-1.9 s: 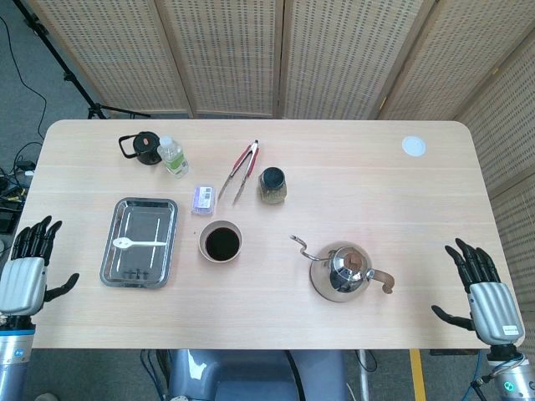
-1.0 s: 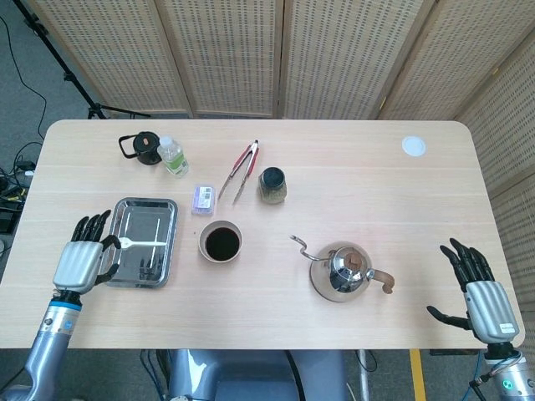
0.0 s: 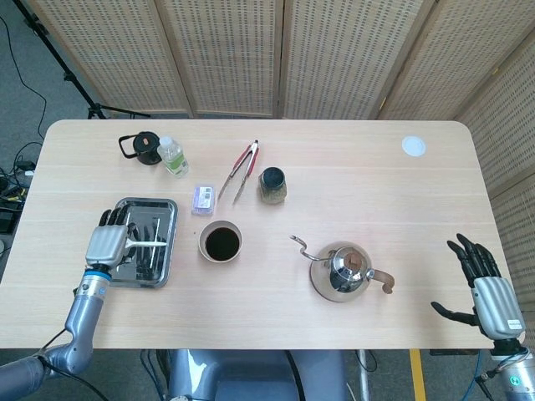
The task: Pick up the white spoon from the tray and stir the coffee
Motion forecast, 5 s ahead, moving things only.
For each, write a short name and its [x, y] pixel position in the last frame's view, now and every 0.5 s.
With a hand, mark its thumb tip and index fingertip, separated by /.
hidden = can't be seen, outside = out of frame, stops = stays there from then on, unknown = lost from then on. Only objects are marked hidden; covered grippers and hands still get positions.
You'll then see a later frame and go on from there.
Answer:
white plastic spoon: [137, 243] [137, 243] [137, 243] [137, 243] [137, 243] [138, 242] [139, 240] [137, 237] [140, 232] [152, 228] [188, 238]
left robot hand: [134, 250]/[136, 235] [142, 250]/[145, 234] [148, 249]/[151, 233] [152, 248]/[154, 234] [156, 249]/[158, 237] [159, 248]/[161, 239] [158, 248]/[159, 238] [155, 245]/[158, 235] [158, 242]/[161, 233] [166, 240]/[167, 231] [195, 249]/[197, 241]

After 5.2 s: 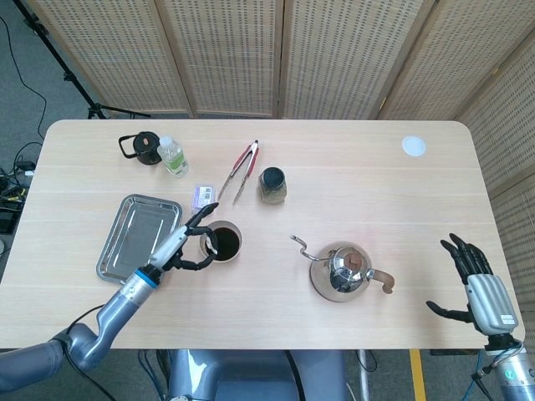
white plastic spoon: [210, 246] [229, 245] [231, 246] [228, 244] [230, 239] [238, 246] [234, 245] [236, 243] [239, 245] [232, 242] [231, 237]
left robot hand: [212, 256]/[216, 248] [233, 253]/[235, 245] [234, 251]/[237, 244] [231, 249]/[232, 242] [233, 243]/[235, 237] [242, 252]/[244, 244] [238, 252]/[239, 245] [242, 248]/[243, 241] [246, 250]/[246, 244] [236, 247]/[237, 241] [235, 241]/[236, 234]

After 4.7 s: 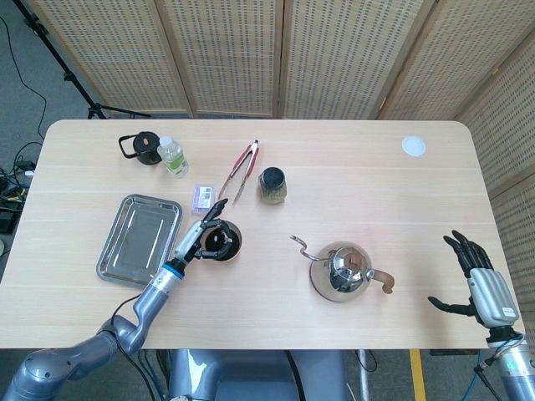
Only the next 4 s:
white plastic spoon: [227, 240] [233, 235] [237, 240] [236, 242] [231, 238] [235, 239] [239, 244] [238, 248] [237, 248]
left robot hand: [230, 244]/[231, 237] [239, 240]/[240, 232] [244, 246]/[245, 239] [240, 247]/[241, 240] [231, 241]/[232, 234] [238, 242]/[239, 235] [242, 247]/[246, 233] [235, 249]/[239, 214] [233, 251]/[232, 201]

